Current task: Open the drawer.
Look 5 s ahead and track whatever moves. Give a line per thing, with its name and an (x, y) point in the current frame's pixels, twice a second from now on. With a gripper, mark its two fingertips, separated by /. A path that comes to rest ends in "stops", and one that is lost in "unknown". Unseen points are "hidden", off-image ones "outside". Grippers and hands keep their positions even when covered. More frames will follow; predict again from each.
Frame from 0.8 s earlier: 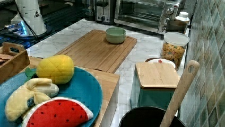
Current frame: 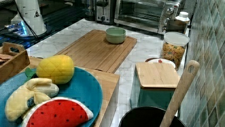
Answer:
wooden drawer with black handle: (57, 87) (57, 87) (57, 87) (57, 87) (57, 87) (57, 87) (57, 87) (57, 87) (57, 86) (57, 86) (60, 83)
black robot gripper: outside outside outside outside (74, 48)/(86, 41) (77, 56)/(88, 50) (75, 60)/(86, 54) (72, 62)/(84, 57) (69, 64)/(81, 61) (67, 66)/(77, 65) (71, 63)/(82, 60)

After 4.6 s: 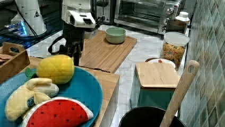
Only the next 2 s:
wooden drawer with black handle: (57, 86) (61, 82) (64, 77) (71, 69) (81, 57)
black robot gripper: (67, 67)/(76, 65) (72, 62)/(84, 59) (77, 58)/(91, 53) (85, 50)/(97, 45) (94, 40)/(103, 36)

